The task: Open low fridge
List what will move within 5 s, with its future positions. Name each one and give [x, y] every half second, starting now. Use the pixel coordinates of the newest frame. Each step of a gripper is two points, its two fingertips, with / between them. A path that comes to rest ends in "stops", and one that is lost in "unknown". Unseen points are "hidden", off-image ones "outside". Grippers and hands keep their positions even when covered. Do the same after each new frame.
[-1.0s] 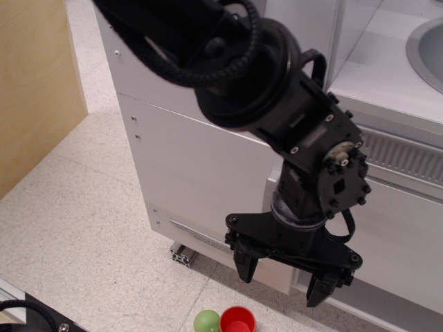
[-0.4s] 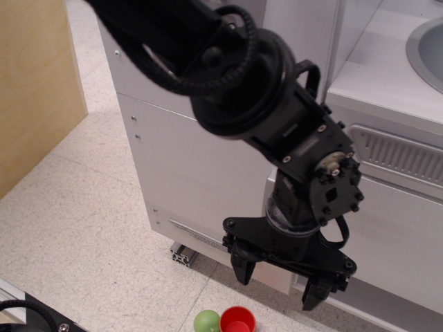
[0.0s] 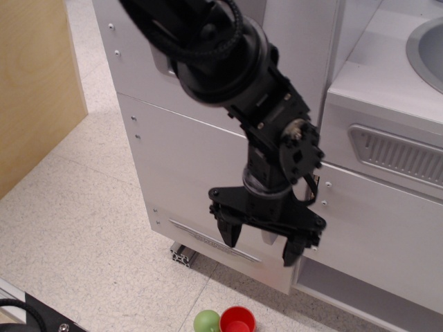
white fridge door with handle: [216, 191] [216, 191] [216, 191] [216, 191] [216, 191] [205, 203] [202, 206] [202, 206] [202, 206] [192, 215] [171, 230]
black robot gripper: [230, 247]/[287, 266] [231, 216]/[280, 232] [238, 202]/[284, 217] [247, 205]/[279, 216] [257, 209]/[274, 214] [229, 228]/[252, 238] [221, 214]/[274, 236] [265, 182]/[321, 196] [276, 191]/[329, 207] [247, 216]/[296, 234] [204, 234]/[246, 257]

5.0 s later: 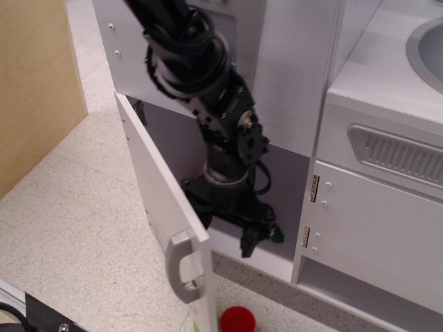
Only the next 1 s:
white fridge door with handle: [171, 230] [127, 238] [83, 246]
black robot gripper: [204, 234]/[246, 257] [143, 230]/[185, 253] [82, 227]/[124, 250]

